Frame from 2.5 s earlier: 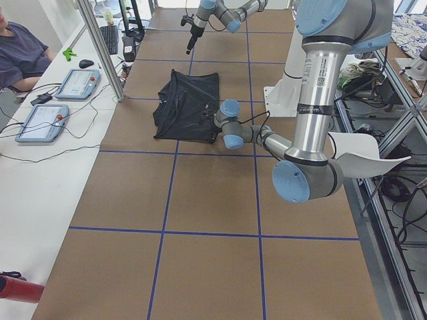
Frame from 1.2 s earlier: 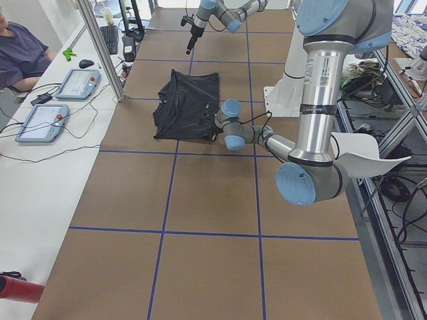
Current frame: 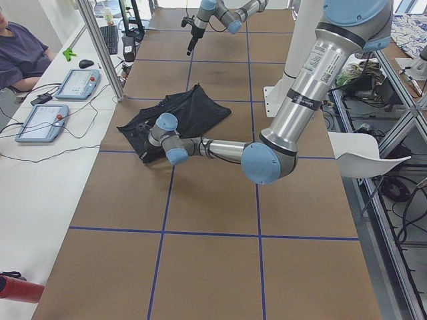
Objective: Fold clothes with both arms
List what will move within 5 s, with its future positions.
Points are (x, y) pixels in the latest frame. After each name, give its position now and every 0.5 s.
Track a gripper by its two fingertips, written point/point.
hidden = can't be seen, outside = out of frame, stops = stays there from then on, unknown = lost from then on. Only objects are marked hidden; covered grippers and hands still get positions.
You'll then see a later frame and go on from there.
black t-shirt: (175, 122) (174, 123) (172, 124) (171, 125) (171, 125) (171, 125) (171, 125) (171, 125) (172, 123) (183, 117) (190, 113)
robot's left gripper: (144, 159)/(144, 158) (127, 160)/(132, 157) (125, 163)/(139, 152) (128, 163)/(142, 152) (130, 163)/(143, 152) stops
robot's right gripper: (188, 56)/(192, 50) (190, 59)/(193, 53) (182, 72)/(186, 66) (172, 90)/(177, 84) (171, 97)/(175, 91) (169, 100)/(173, 95) (169, 101)/(172, 97) (169, 99)/(169, 99) (178, 95)/(178, 95) (197, 89)/(197, 89) (211, 88)/(211, 88)

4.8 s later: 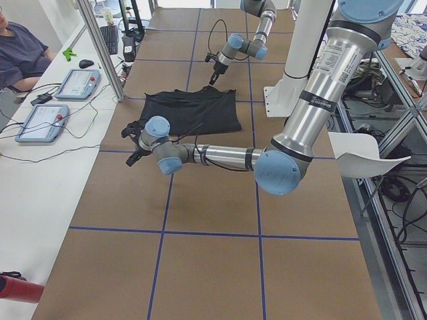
robot's right gripper: (207, 89)/(207, 89) (214, 88)/(214, 88) (213, 87)/(213, 87) (210, 83)/(211, 81) (215, 86)/(217, 76) (223, 93)/(223, 81) (226, 93)/(224, 83) (228, 91)/(225, 83) (229, 92)/(226, 84) (230, 95)/(228, 88) (235, 94)/(232, 88)

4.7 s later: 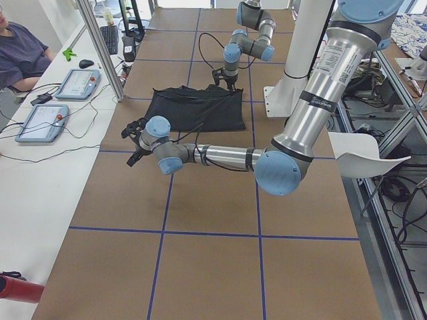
black t-shirt: (195, 110) (195, 110) (195, 110) (195, 110) (195, 109) (198, 108) (201, 106) stops
robot's right gripper: (232, 95)/(229, 89) (236, 93)/(233, 87) (237, 93)/(235, 87) (237, 89)/(237, 89) (236, 86)/(236, 86) (239, 79)/(239, 79) (240, 81)/(240, 78) (222, 80)/(221, 69) (196, 92)/(196, 80) (188, 94)/(188, 82) (191, 96)/(191, 84)

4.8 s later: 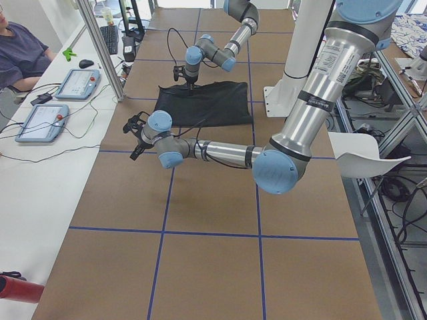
robot's left gripper: (134, 157)/(146, 143) (135, 157)/(146, 143) (135, 157)/(146, 144) (135, 157)/(146, 144) (135, 156)/(146, 142) (136, 154)/(147, 140) (155, 135)/(162, 120) (186, 120)/(189, 104) (221, 119)/(221, 103) (242, 119)/(239, 104) (248, 123)/(246, 109)
robot's right gripper: (191, 96)/(190, 84) (191, 96)/(191, 86) (191, 93)/(191, 93) (191, 92)/(191, 92) (192, 86)/(192, 86) (193, 84)/(193, 82) (192, 80)/(192, 70) (202, 63)/(203, 55) (213, 63)/(215, 57) (217, 64)/(219, 60) (218, 65)/(220, 60)

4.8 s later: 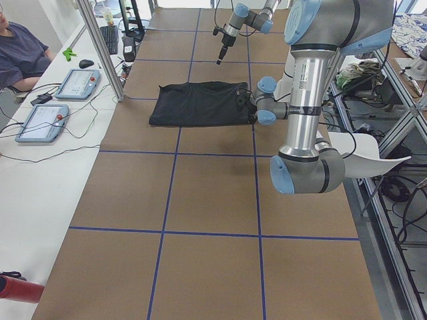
robot's left gripper: (247, 122)/(245, 107) (249, 123)/(246, 110) (250, 123)/(248, 113) (251, 123)/(249, 115) (250, 120)/(249, 119) (249, 118)/(249, 117) stops
robot's right gripper: (218, 65)/(220, 60) (218, 65)/(220, 60) (218, 65)/(220, 60) (218, 65)/(220, 60) (218, 65)/(220, 60) (220, 67)/(222, 63) (226, 76)/(228, 72) (226, 88)/(229, 83) (227, 89)/(229, 84) stops

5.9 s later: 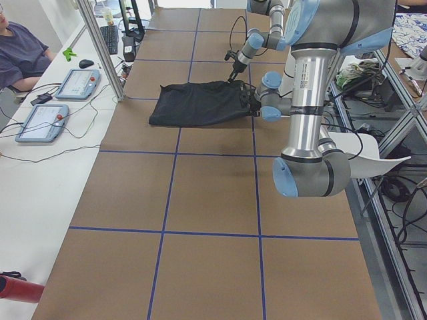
black t-shirt: (202, 103) (205, 101) (207, 99) (210, 97) (205, 97) (199, 97) (195, 97) (192, 97) stops
robot's left gripper: (250, 112)/(250, 111) (252, 98)/(252, 98) (252, 89)/(252, 89) (231, 86)/(231, 85) (204, 89)/(204, 89) (186, 93)/(186, 93) (179, 102)/(179, 101) (174, 106)/(174, 106) (170, 107)/(170, 107) (168, 107)/(168, 104) (162, 105)/(165, 94)
robot's right gripper: (227, 85)/(227, 85) (234, 75)/(234, 74) (240, 67)/(240, 67) (231, 68)/(231, 68) (217, 71)/(217, 71) (207, 71)/(207, 71) (198, 77)/(198, 77) (192, 79)/(192, 79) (190, 80)/(191, 80) (186, 80)/(189, 76) (185, 80)/(191, 72)

